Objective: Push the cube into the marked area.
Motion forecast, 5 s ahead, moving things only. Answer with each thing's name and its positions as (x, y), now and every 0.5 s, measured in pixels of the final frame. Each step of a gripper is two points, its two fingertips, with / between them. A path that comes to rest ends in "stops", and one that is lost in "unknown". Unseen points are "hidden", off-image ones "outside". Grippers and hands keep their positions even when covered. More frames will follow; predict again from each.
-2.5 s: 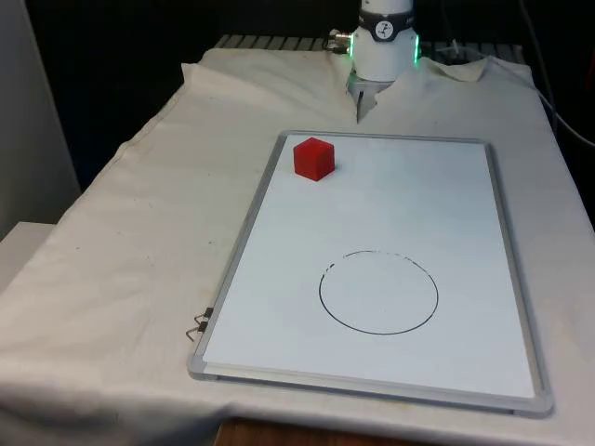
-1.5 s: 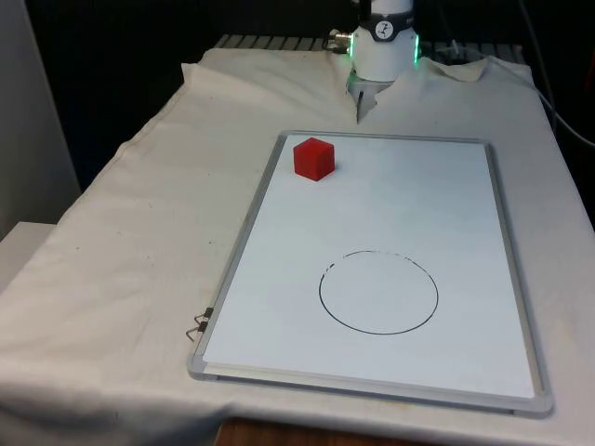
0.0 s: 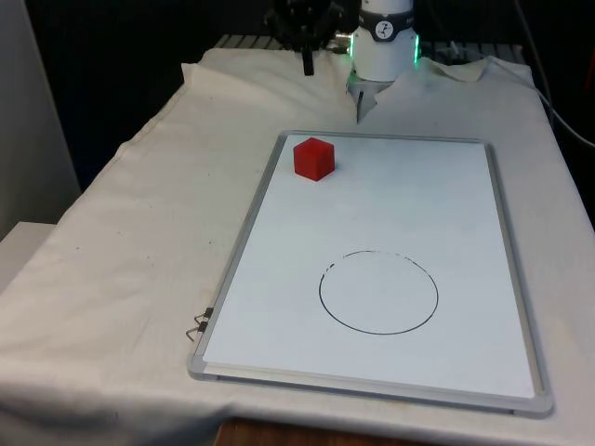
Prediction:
red cube: (314, 159) (314, 159) (314, 159) (314, 159) (314, 159) (314, 162) (312, 170) (314, 175) (320, 184) (325, 200) (321, 216)
black gripper: (307, 74)/(311, 74) (302, 93)/(306, 93) (298, 111)/(303, 111) (303, 126)/(307, 126) (308, 139)/(312, 139) (311, 150)/(316, 150) (305, 165)/(310, 165) (303, 169)/(308, 169) (318, 174)/(323, 174) (322, 191)/(327, 191) (315, 207)/(319, 207)

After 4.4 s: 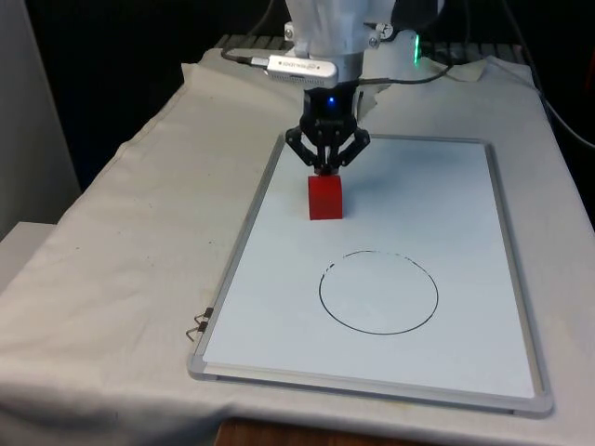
red cube: (325, 197) (322, 213) (321, 232) (323, 248) (331, 264) (340, 275) (346, 281) (354, 286) (367, 291) (372, 292) (375, 293)
black gripper: (324, 188)/(328, 188) (316, 204)/(321, 204) (311, 222)/(315, 222) (306, 238)/(311, 238) (308, 255)/(313, 255) (314, 267)/(319, 267) (318, 274)/(324, 274) (324, 281)/(330, 281) (336, 285)/(342, 285) (333, 285)/(339, 285) (326, 284)/(332, 284)

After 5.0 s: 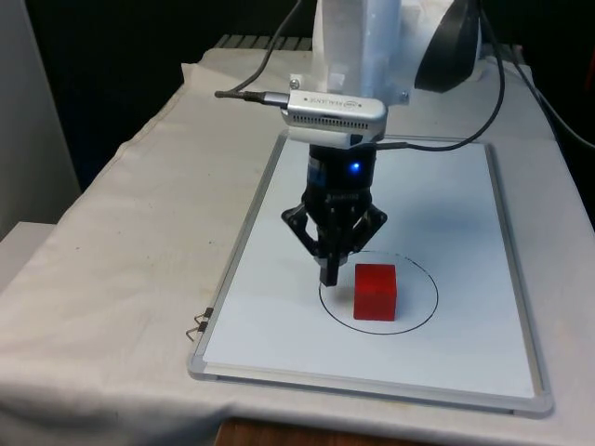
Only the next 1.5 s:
black gripper: (326, 284)/(332, 284) (309, 248)/(315, 248) (312, 208)/(318, 208) (323, 182)/(328, 182)

